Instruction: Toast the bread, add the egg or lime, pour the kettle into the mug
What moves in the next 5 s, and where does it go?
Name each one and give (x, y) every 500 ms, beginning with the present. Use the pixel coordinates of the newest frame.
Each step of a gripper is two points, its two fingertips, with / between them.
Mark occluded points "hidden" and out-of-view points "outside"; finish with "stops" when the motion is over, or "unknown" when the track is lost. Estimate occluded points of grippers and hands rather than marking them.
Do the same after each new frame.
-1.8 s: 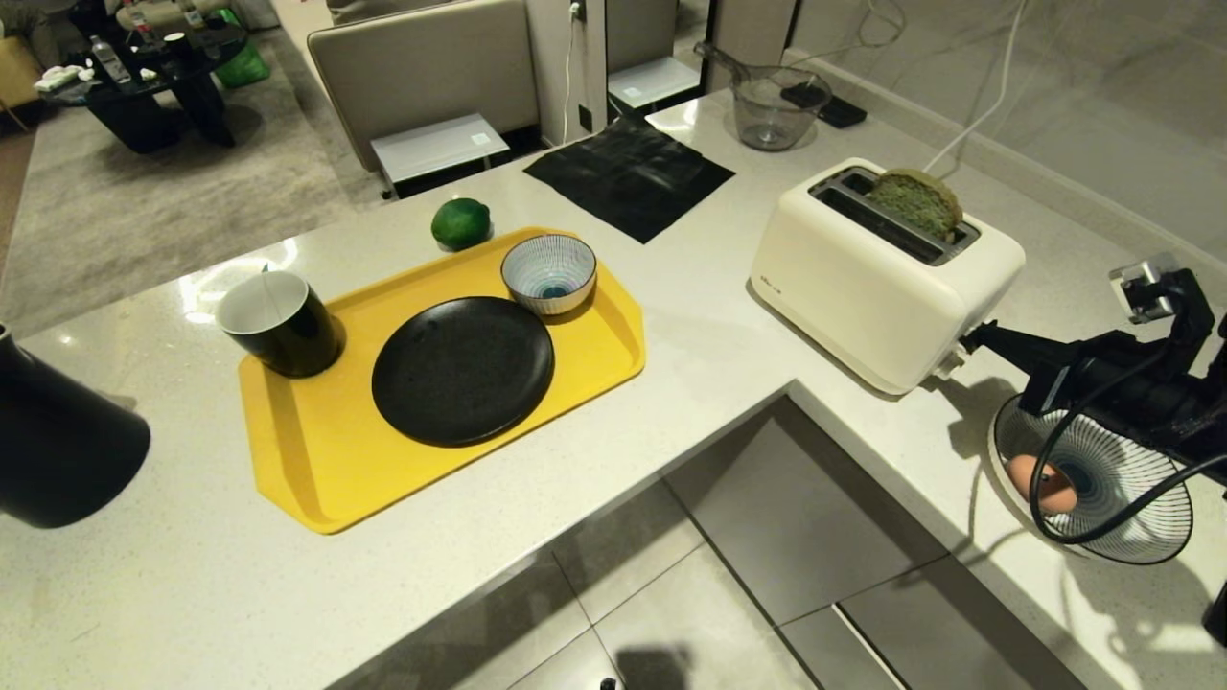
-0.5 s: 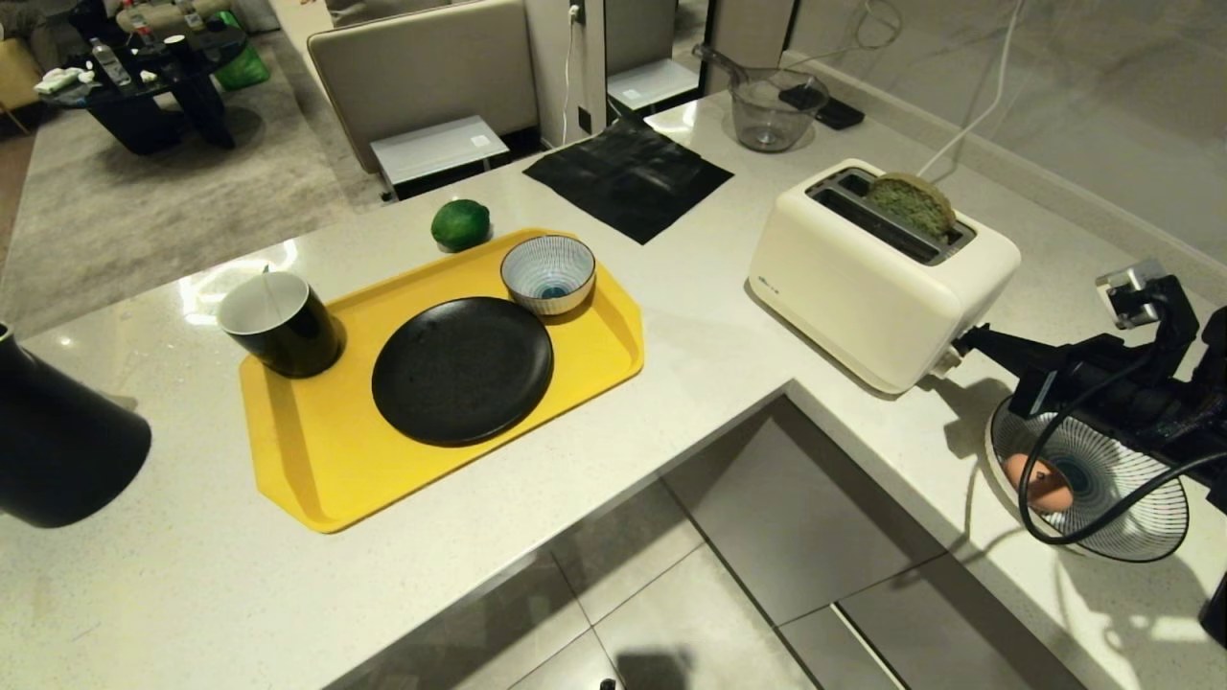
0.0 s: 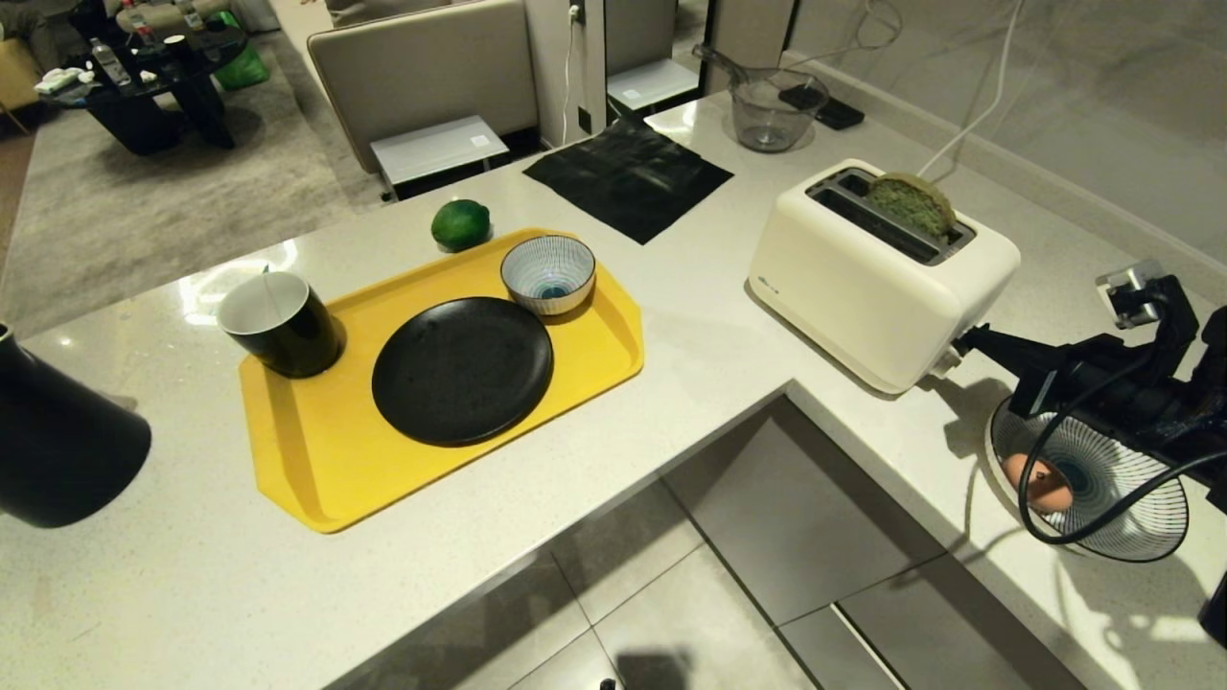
green bread slice: (901, 232) (901, 232) (901, 232) (901, 232) (909, 215) (916, 201) stops
black toaster lever: (968, 341) (967, 341) (965, 343) (967, 342) (987, 320) (1005, 303) stops
robot's right gripper: (966, 355)/(967, 355) (965, 357)/(966, 356) (964, 356)/(965, 356) (967, 349)/(968, 349) (989, 324)/(990, 323) (1037, 279)/(1038, 278) (1130, 191)/(1132, 191) outside outside outside outside

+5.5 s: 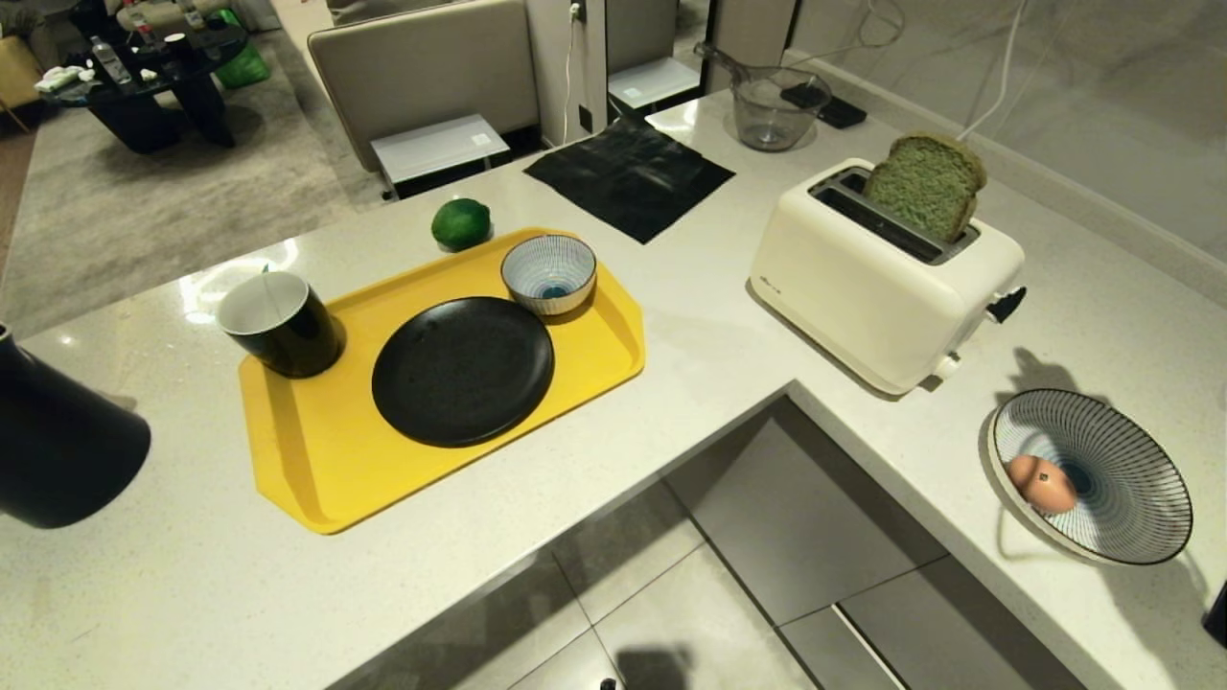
robot's right gripper: outside outside outside outside outside (1200, 192)/(1202, 192) (1175, 221)/(1177, 221) (1137, 236)/(1144, 235) (1084, 199)/(1150, 190) (1027, 227)/(1116, 205) (945, 227)/(1031, 205)

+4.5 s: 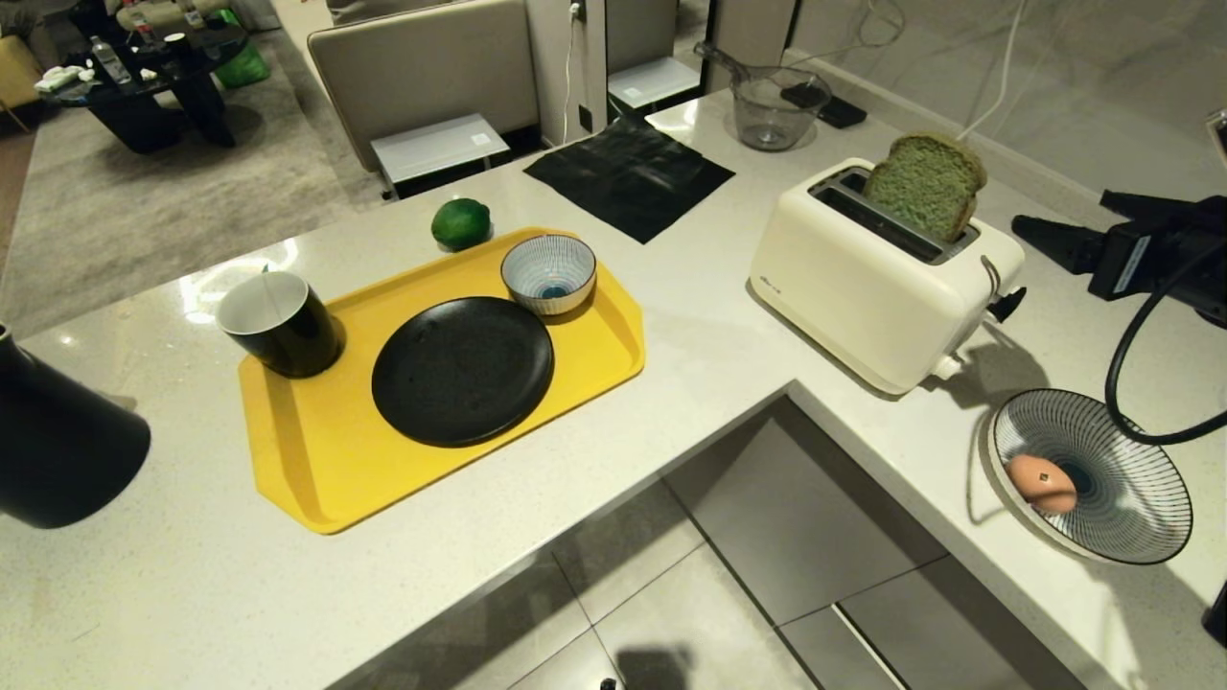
green bread slice: (916, 201) (916, 201) (916, 201) (916, 201) (918, 200) (936, 184) (966, 159) (1009, 125) (1050, 99) (1076, 96) (1078, 97)
black toaster lever: (1007, 303) (1007, 303) (1007, 303) (1007, 303) (1008, 303) (1008, 303) (1008, 303) (1008, 303) (1008, 303) (1007, 301) (992, 279)
robot's right gripper: (1021, 230)/(1110, 209) (942, 225)/(1027, 202) (916, 204)/(1001, 181) (916, 191)/(1003, 169) (938, 188)/(983, 176) (959, 183)/(962, 182) (996, 154)/(999, 153) (1074, 96)/(1078, 95) (1131, 65)/(1134, 64) (1151, 60)/(1155, 60) (1158, 62)/(1162, 62)

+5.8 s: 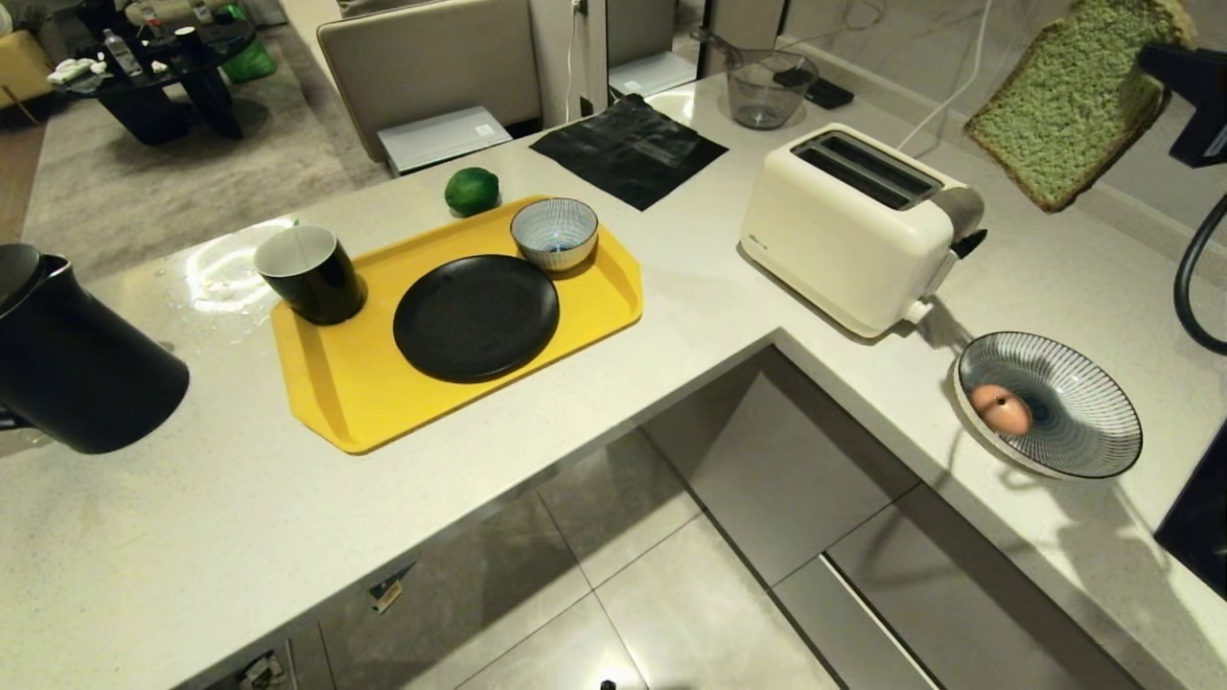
green bread slice: (1081, 100) (1083, 102) (1085, 104) (1086, 106) (1072, 112) (1023, 139) (906, 225) (800, 332) (732, 331) (703, 319) (711, 303)
black toaster lever: (968, 243) (981, 247) (993, 250) (1021, 260) (1210, 332) hidden hidden hidden hidden hidden hidden
robot's right gripper: (1158, 62)/(1162, 62) (1157, 64)/(1161, 63) (1150, 83)/(1154, 82) (1155, 75)/(1159, 74) (1147, 78)/(1151, 77) (1107, 94)/(1111, 93) (950, 202)/(953, 201) (845, 328)/(847, 326) (764, 307)/(767, 306) (731, 292)/(734, 293) (739, 277)/(742, 277)

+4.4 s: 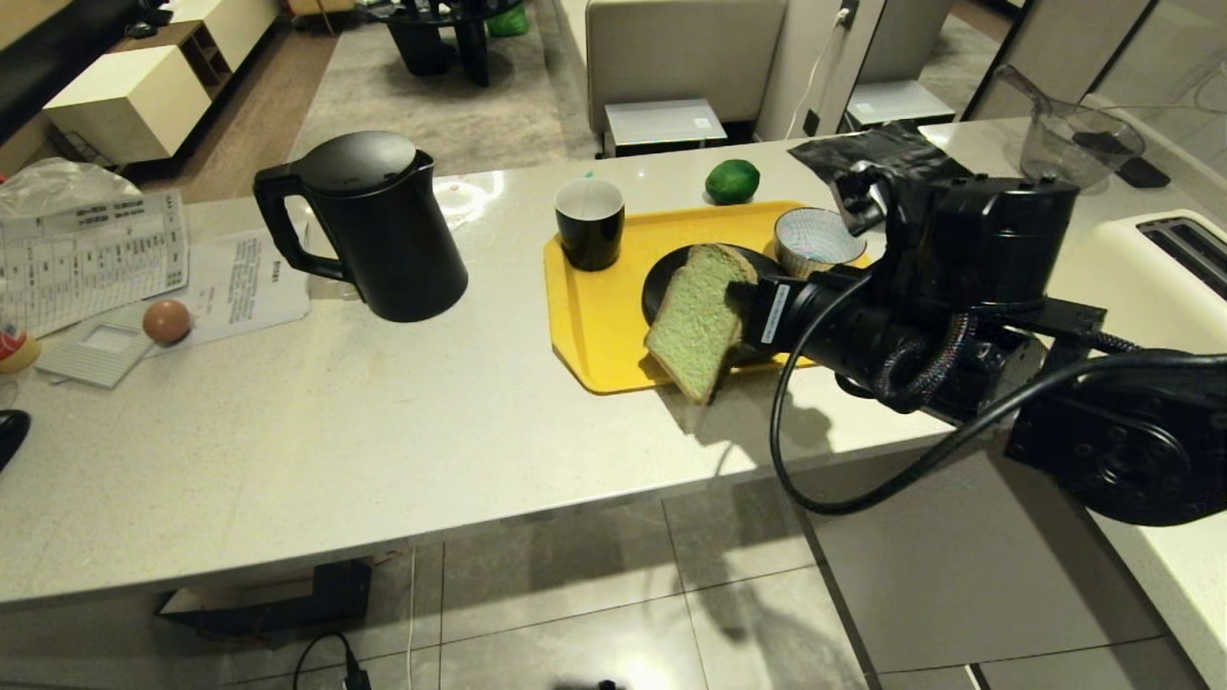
green bread slice: (702, 322) (710, 306) (720, 301) (726, 308) (729, 312) (730, 312) (730, 315) stops
robot's right gripper: (736, 295)/(739, 295) (733, 282)/(736, 283) (753, 279)/(755, 279) (766, 290)/(768, 290) (763, 304)/(766, 304) (763, 298)/(765, 298) (767, 299)/(789, 298) (756, 296)/(813, 294) (792, 281)/(865, 281) (851, 242)/(900, 244) (913, 195)/(914, 195)

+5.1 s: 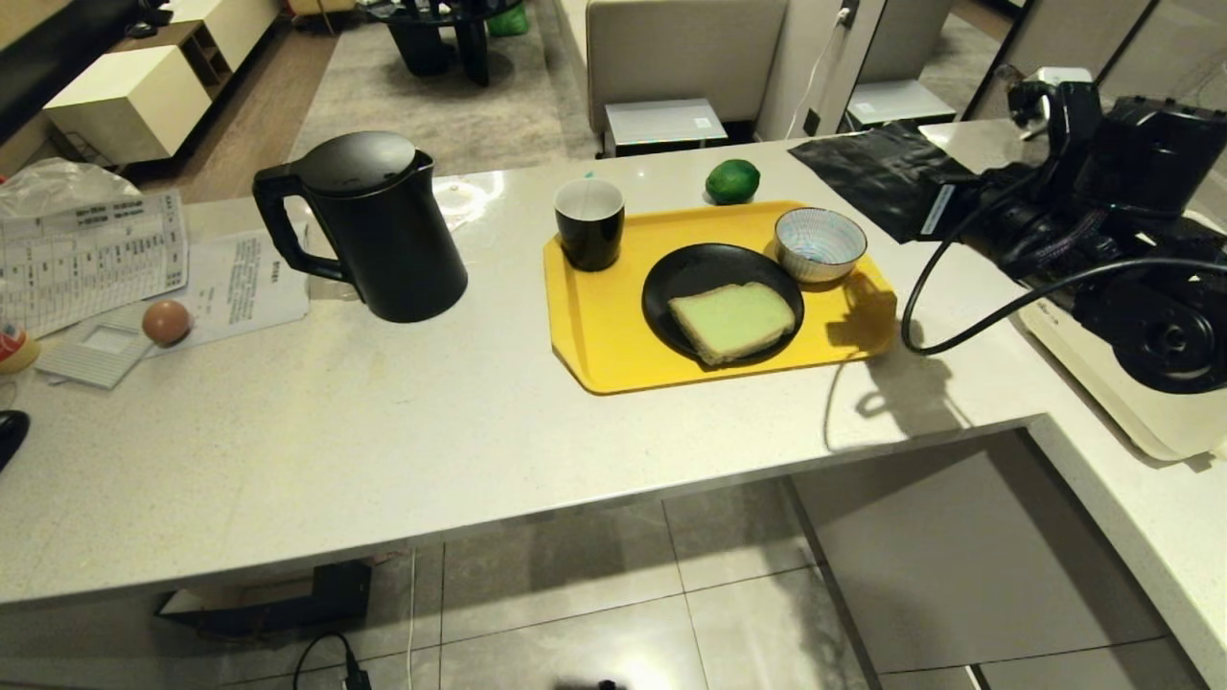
robot's right gripper: (922, 185)/(924, 185) (1003, 103)/(1005, 103) (1118, 63)/(1120, 63) outside outside outside outside outside outside outside outside

